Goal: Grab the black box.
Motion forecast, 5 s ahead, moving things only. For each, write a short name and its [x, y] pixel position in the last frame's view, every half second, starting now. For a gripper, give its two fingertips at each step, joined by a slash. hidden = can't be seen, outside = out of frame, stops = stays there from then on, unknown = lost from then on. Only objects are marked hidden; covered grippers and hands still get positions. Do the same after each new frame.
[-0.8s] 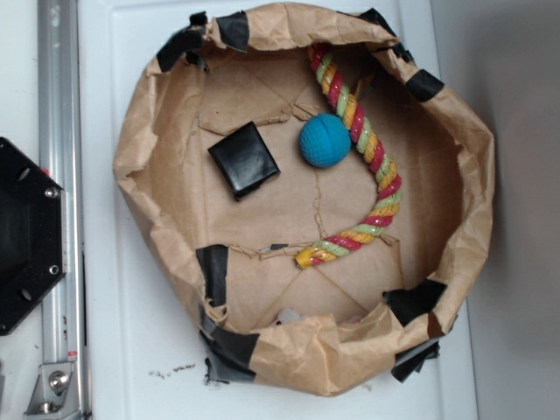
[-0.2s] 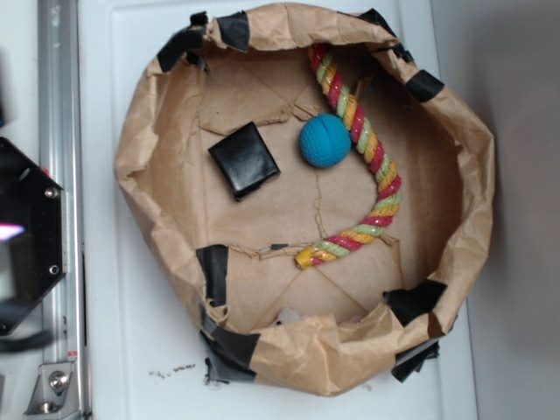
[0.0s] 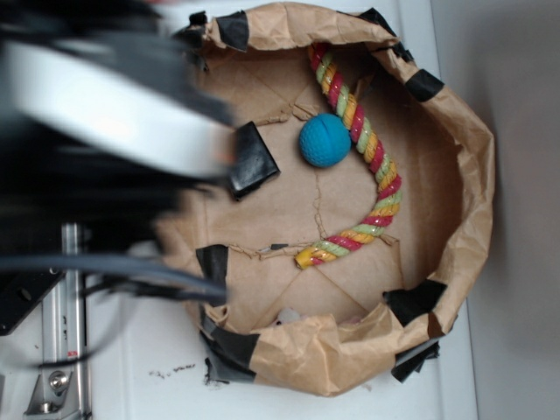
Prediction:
blue dimpled ball: [325, 140] [325, 140] [325, 140] [328, 144] [331, 162] [317, 178] [304, 181] stops
black robot gripper: [149, 79]/[140, 228] [195, 101]/[189, 219] [223, 114]/[219, 214] [267, 128]/[259, 218] [270, 169]/[258, 251] [248, 193]/[236, 273] [222, 153]/[217, 243] [217, 101]/[220, 194] [221, 88]/[230, 174] [236, 103]/[246, 184] [251, 125]/[259, 200]

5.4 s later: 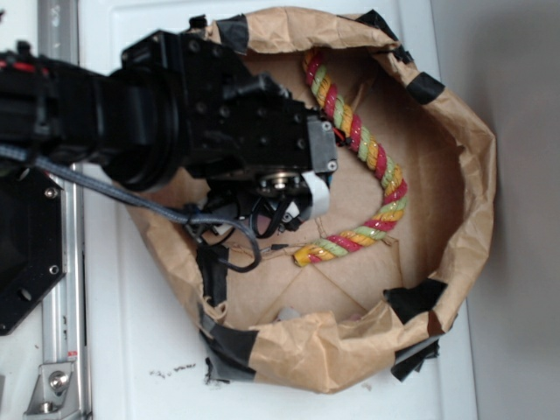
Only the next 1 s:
blue dimpled ball: hidden [301, 175] [277, 168]
black robot gripper: [254, 131]/[261, 197] [246, 125]/[253, 187] [214, 96]/[223, 162]

